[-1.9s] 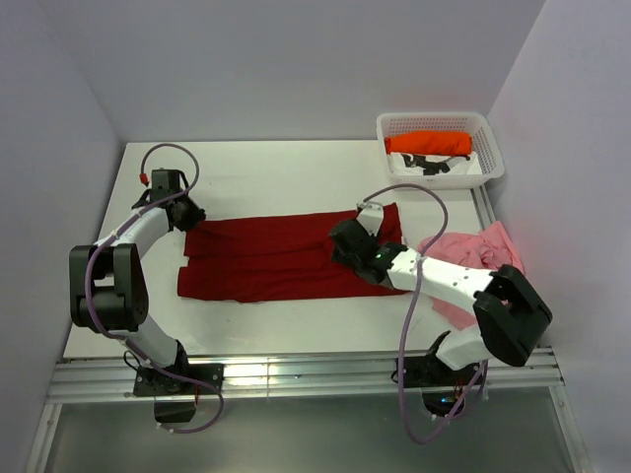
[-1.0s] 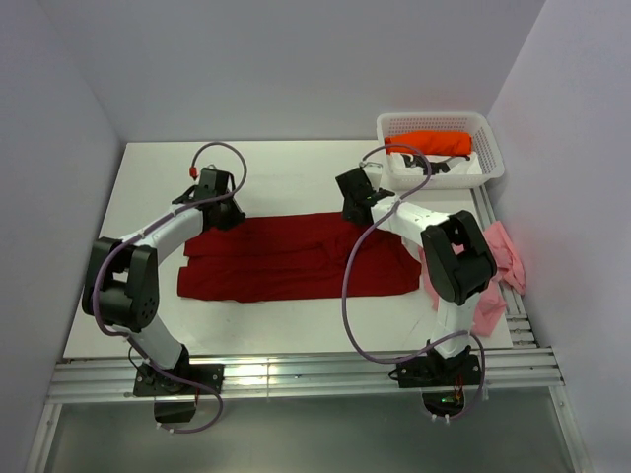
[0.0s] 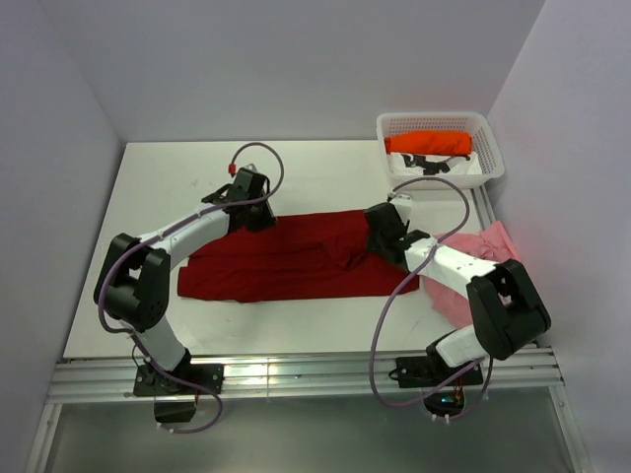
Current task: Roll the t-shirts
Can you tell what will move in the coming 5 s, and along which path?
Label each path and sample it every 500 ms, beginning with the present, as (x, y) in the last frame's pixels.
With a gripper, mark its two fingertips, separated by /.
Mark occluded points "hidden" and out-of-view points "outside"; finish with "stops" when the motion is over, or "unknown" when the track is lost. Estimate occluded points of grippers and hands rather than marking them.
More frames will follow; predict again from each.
robot's left gripper: (270, 225)/(275, 223) (304, 232)/(309, 231) (319, 246)/(324, 245) (318, 245)/(324, 244) (324, 251)/(330, 250) (335, 260)/(341, 259) (335, 267)/(344, 266) (337, 270)/(347, 267) (344, 267)/(344, 267) (341, 262)/(341, 262) (336, 258)/(336, 258)
robot's right gripper: (374, 241)/(389, 245) (371, 227)/(389, 233) (365, 220)/(379, 224) (384, 234)/(384, 234) (390, 254)/(391, 254) (386, 252)/(401, 258) (390, 242)/(403, 250) (390, 244)/(403, 252) (389, 243)/(402, 250) (388, 245)/(401, 253) (384, 253)/(396, 261)

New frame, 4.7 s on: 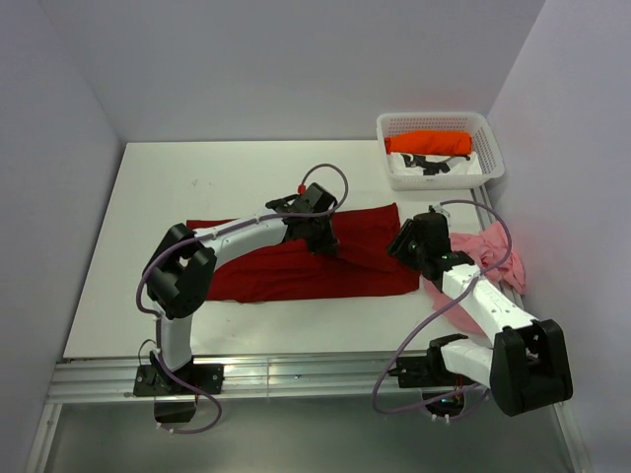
dark red t-shirt: (299, 256) (299, 256) (299, 256) (299, 256) (299, 256) (299, 256) (299, 256) (299, 256) (299, 256) (295, 255) (281, 253)
robot's left gripper: (338, 253)/(338, 253) (336, 258)/(336, 258) (331, 259)/(331, 259) (330, 259)/(330, 259) (328, 261)/(328, 261) (323, 268)/(323, 268) (311, 265)/(323, 263) (238, 233)/(249, 227) (213, 240)/(220, 234) (211, 244)/(215, 239) (203, 254)/(206, 248)
robot's right gripper: (387, 248)/(400, 255) (384, 257)/(395, 263) (385, 264)/(395, 270) (385, 267)/(391, 270) (384, 273)/(384, 273) (381, 279)/(385, 282) (385, 270)/(399, 277) (377, 280)/(393, 295) (373, 278)/(385, 293) (375, 274)/(377, 276) (357, 249)/(358, 249)

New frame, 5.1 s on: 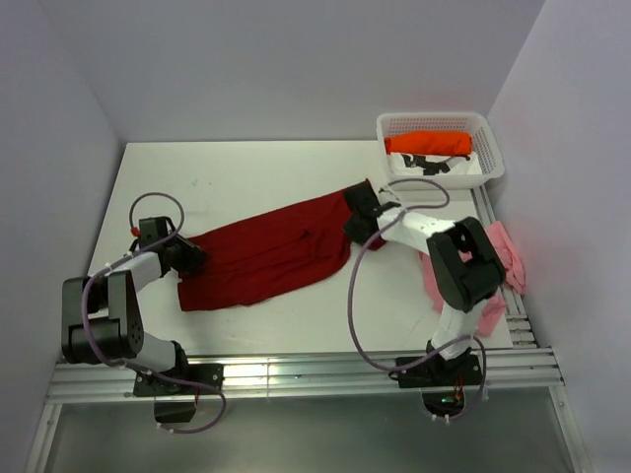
dark red t-shirt: (276, 252) (272, 236) (289, 242) (286, 246) (284, 250) (283, 252) (283, 252) (283, 250) (286, 241) (282, 237) (282, 237)
robot's left gripper: (203, 259)/(206, 253) (230, 278)/(235, 273) (258, 304)/(265, 298) (230, 319)/(259, 301) (233, 266)/(260, 248) (240, 225)/(263, 207) (248, 226)/(271, 210) (257, 206)/(278, 191) (258, 192)/(277, 176) (248, 192)/(267, 174) (244, 173)/(265, 155)
robot's right gripper: (349, 235)/(349, 235) (320, 185)/(322, 187) (328, 171)/(338, 178) (324, 166)/(335, 173) (332, 182)/(343, 188) (321, 211)/(329, 215) (319, 215)/(324, 218) (333, 188)/(339, 192) (331, 178)/(335, 181) (321, 169)/(332, 176) (315, 194)/(326, 196)

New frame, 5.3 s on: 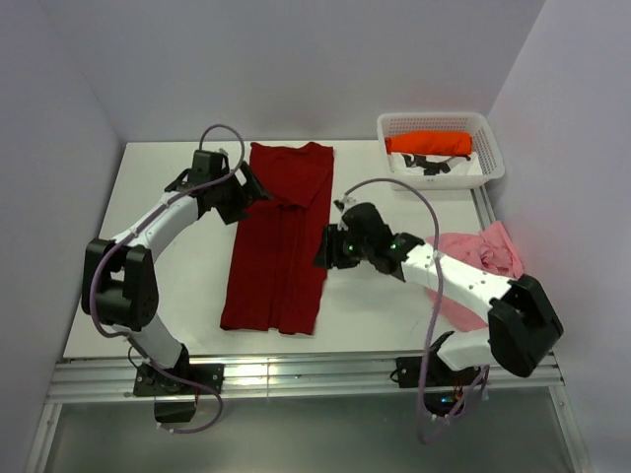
dark red t-shirt: (282, 237) (282, 237) (282, 238) (289, 240) (294, 241) stops
robot's left gripper: (249, 214)/(271, 197) (256, 265)/(280, 252) (250, 280)/(275, 267) (246, 285)/(272, 272) (237, 305)/(263, 292) (236, 335)/(260, 322) (246, 340)/(260, 331) (257, 331)/(257, 331) (265, 321)/(265, 321) stops
robot's right gripper: (313, 262)/(325, 261) (312, 318)/(324, 316) (307, 327)/(309, 327) (335, 326)/(335, 326) (348, 321)/(348, 321) (344, 318)/(344, 318) (343, 319)/(343, 319) (344, 321)/(344, 321) (339, 310)/(339, 310) (340, 311)/(341, 311) (345, 320)/(353, 320)

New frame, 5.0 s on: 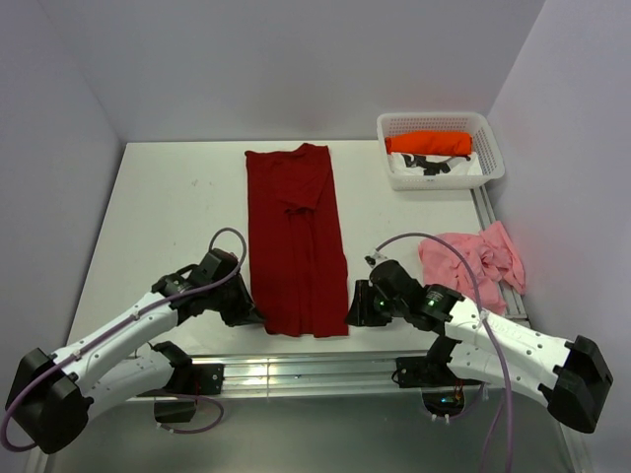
dark red t-shirt: (296, 242) (296, 242) (296, 242) (296, 242) (294, 232) (294, 224) (294, 220) stops
robot's left gripper: (264, 319)/(264, 319) (262, 325)/(262, 325) (263, 325)/(263, 325) (266, 326)/(266, 326) (271, 294)/(271, 294) (264, 263)/(264, 263) (260, 248)/(260, 248) (260, 236)/(260, 236) (242, 231)/(257, 215) (244, 267)/(255, 257) (246, 265)/(257, 256)
robot's right gripper: (345, 321)/(354, 321) (343, 325)/(352, 325) (342, 325)/(342, 325) (342, 312)/(342, 312) (342, 283)/(342, 283) (337, 255)/(337, 255) (335, 237)/(335, 237) (334, 228)/(334, 228) (327, 210)/(344, 217) (347, 253)/(359, 256) (341, 252)/(351, 254)

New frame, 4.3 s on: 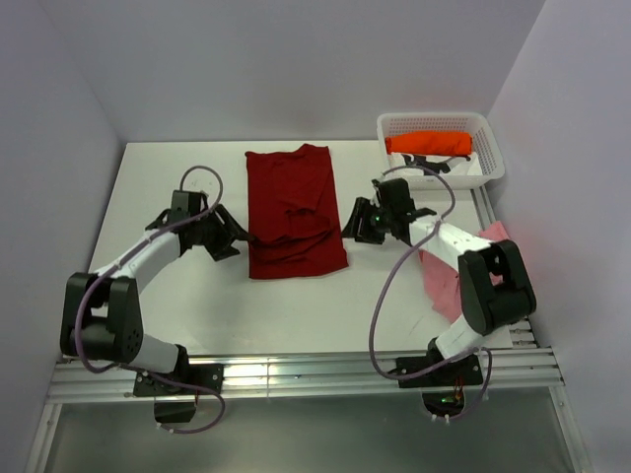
dark red t-shirt: (294, 215) (294, 215) (294, 215) (294, 215) (294, 215) (293, 214) (291, 213) (289, 227) (287, 233) stops
robot's left gripper: (240, 251)/(252, 238) (247, 270)/(259, 261) (246, 267)/(257, 259) (247, 274)/(255, 269) (256, 274)/(259, 272) (259, 259)/(259, 259) (253, 286)/(253, 286) (253, 291)/(253, 291) (252, 295)/(252, 295) stops
robot's right gripper: (342, 234)/(355, 238) (344, 252)/(354, 254) (339, 257)/(346, 258) (338, 256)/(343, 257) (340, 260)/(341, 260) (336, 244)/(336, 244) (346, 270)/(346, 270) (348, 274)/(349, 274) (342, 237)/(348, 238) (324, 236)/(333, 236) (322, 239)/(330, 238)

